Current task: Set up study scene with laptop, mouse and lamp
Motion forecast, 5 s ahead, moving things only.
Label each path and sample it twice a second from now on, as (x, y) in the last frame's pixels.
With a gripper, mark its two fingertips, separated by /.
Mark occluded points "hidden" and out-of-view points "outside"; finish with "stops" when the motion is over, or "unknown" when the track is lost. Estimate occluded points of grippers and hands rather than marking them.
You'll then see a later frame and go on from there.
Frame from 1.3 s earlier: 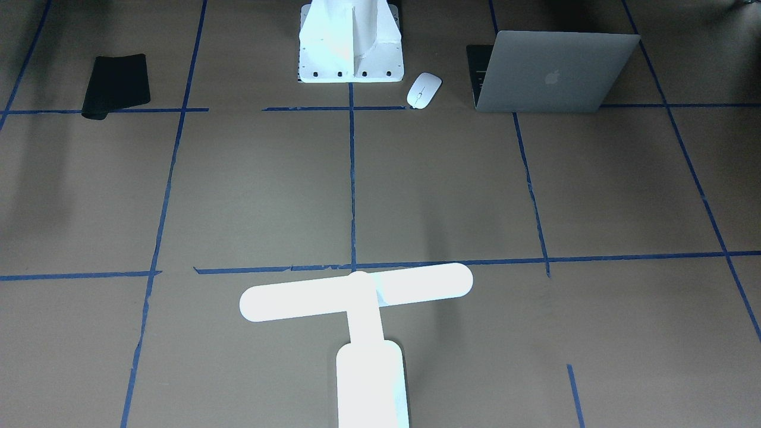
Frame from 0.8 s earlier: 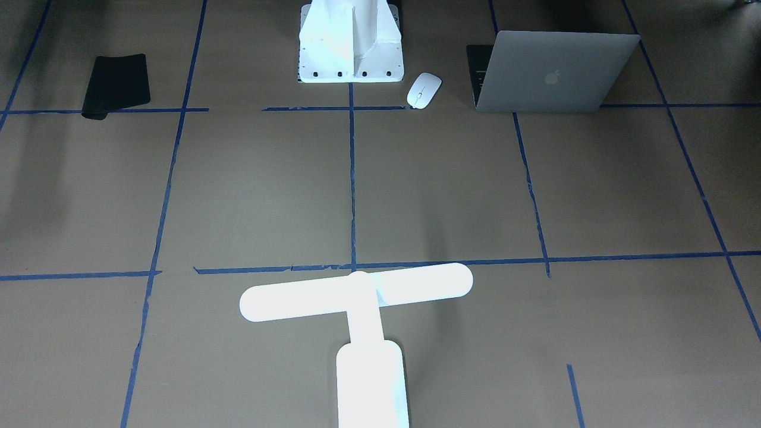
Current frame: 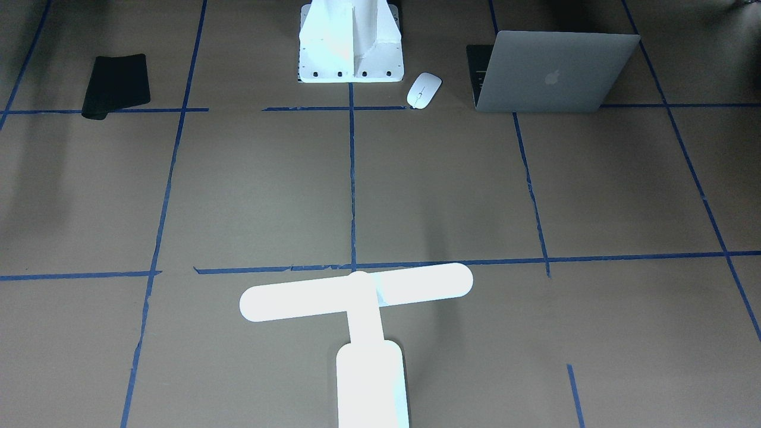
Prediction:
silver laptop: (548, 71) (548, 71) (548, 71) (548, 71) (548, 71) (548, 71) (548, 71) (548, 71) (548, 71) (552, 76) (557, 85)
robot's left gripper: outside/(758, 85) (749, 78)/(712, 71) (674, 43)/(641, 48) (622, 25)/(594, 44) (597, 20)/(580, 50) (580, 17)/(569, 49) (575, 16)/(567, 48) (570, 22)/(565, 54) (567, 31)/(565, 56) (560, 48)/(560, 53) (575, 60)/(575, 62)

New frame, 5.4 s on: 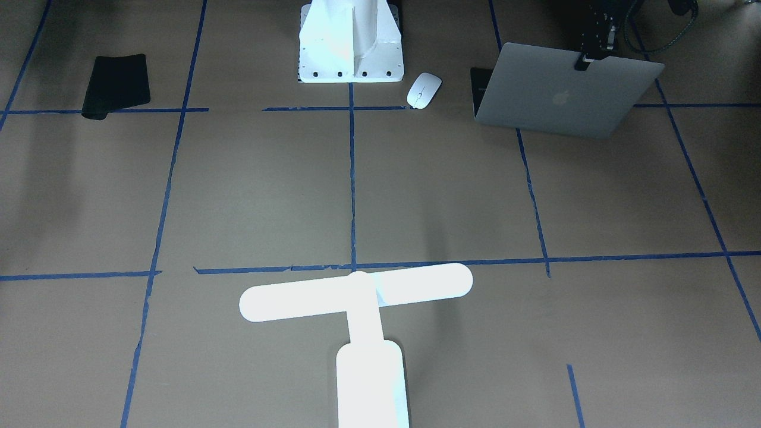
silver laptop: (561, 90) (523, 134) (486, 178) (445, 213) (398, 229) (380, 235) stops
robot's left gripper: (578, 79)/(578, 81) (546, 135)/(546, 136) (495, 174)/(495, 176) (429, 201)/(429, 203) (394, 216)/(394, 218) (383, 239)/(383, 241) (381, 241)/(381, 247) (391, 239)/(392, 270) (394, 220)/(390, 259) (414, 169)/(405, 202) (418, 133)/(403, 160)
robot's right gripper: outside outside outside outside outside outside outside outside outside outside (10, 122)/outside

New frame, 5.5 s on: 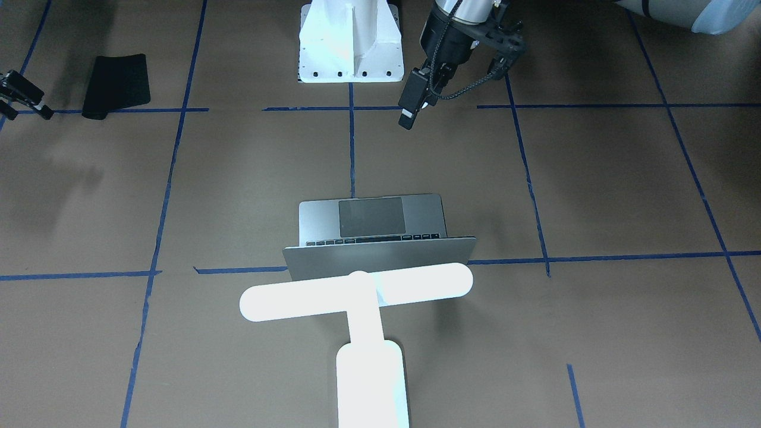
black mouse pad: (117, 84) (117, 84) (117, 84) (118, 84) (123, 83) (125, 83) (135, 95) (157, 121) (181, 153) (206, 184) (221, 209)
robot's right gripper: (52, 112)/(19, 112) (75, 98)/(42, 102) (93, 98)/(65, 102) (107, 101)/(81, 104) (110, 98)/(91, 101) (100, 100)/(99, 100) (109, 103)/(109, 103) (134, 137)/(134, 137) (160, 167)/(160, 167) (179, 202)/(178, 202) (206, 245)/(205, 245)

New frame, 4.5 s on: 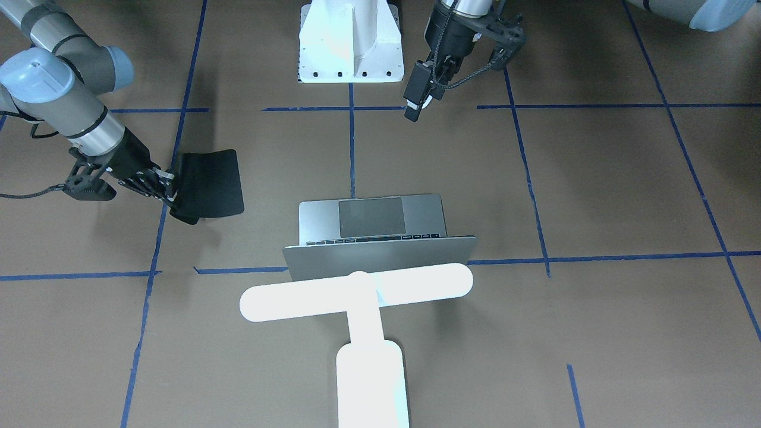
black mouse pad: (207, 185) (222, 210) (237, 234) (247, 251) stops
robot's left gripper: (434, 99)/(411, 119) (435, 98)/(412, 117) (436, 98)/(413, 117) (436, 98)/(413, 118) (426, 88)/(400, 107) (443, 74)/(407, 83) (455, 76)/(417, 73) (446, 73)/(409, 66) (446, 83)/(413, 71) (437, 91)/(406, 77) (435, 91)/(405, 76)
robot's right gripper: (180, 204)/(179, 204) (206, 247)/(206, 246) (212, 268)/(212, 268) (217, 272)/(210, 269) (214, 275)/(186, 264) (192, 261)/(159, 250) (167, 257)/(135, 247) (158, 251)/(126, 242) (155, 241)/(123, 233) (154, 235)/(122, 228) (154, 235)/(122, 228)

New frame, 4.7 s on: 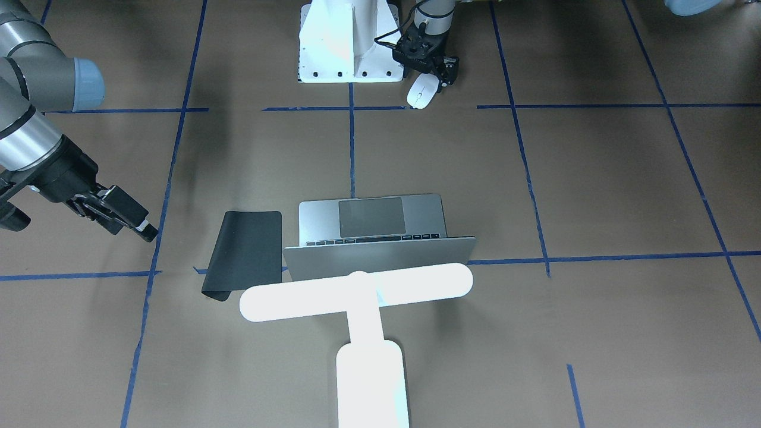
white computer mouse: (423, 90) (423, 90) (423, 90) (423, 90) (423, 90) (423, 90) (421, 90) (419, 89) (404, 95) (381, 104) (335, 145)
robot's left gripper: (435, 90)/(404, 75) (439, 90)/(408, 75) (449, 88)/(417, 74) (448, 91)/(417, 77) (447, 92)/(416, 78) (442, 93)/(411, 78) (442, 95)/(412, 81) (435, 94)/(415, 85) (422, 94)/(400, 85) (395, 108)/(370, 98) (354, 144)/(329, 137)
robot's right gripper: (154, 235)/(122, 228) (154, 235)/(122, 228) (154, 234)/(122, 227) (153, 232)/(121, 225) (152, 232)/(120, 224) (153, 231)/(121, 224) (153, 231)/(121, 224) (152, 231)/(120, 224) (151, 230)/(119, 223) (146, 230)/(114, 223) (129, 231)/(96, 224)

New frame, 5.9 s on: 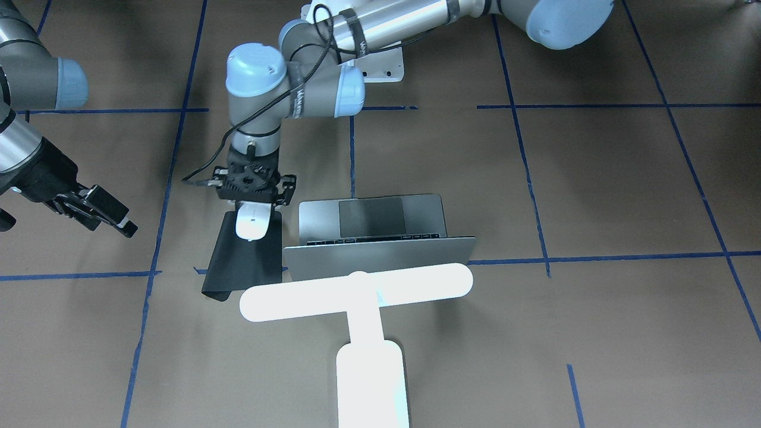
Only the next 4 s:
white computer mouse: (253, 218) (250, 230) (246, 242) (243, 254) stops
robot's left gripper: (272, 213)/(242, 210) (263, 239)/(233, 238) (264, 254)/(234, 252) (261, 252)/(231, 251) (257, 245)/(225, 244) (256, 238)/(210, 236) (239, 227)/(190, 225) (265, 197)/(214, 192) (327, 173)/(277, 164)
robot's right gripper: (133, 230)/(99, 223) (138, 229)/(103, 222) (143, 227)/(108, 221) (143, 226)/(109, 220) (143, 226)/(109, 220) (141, 226)/(106, 220) (111, 226)/(77, 220) (50, 223)/(13, 220) (2, 216)/outside

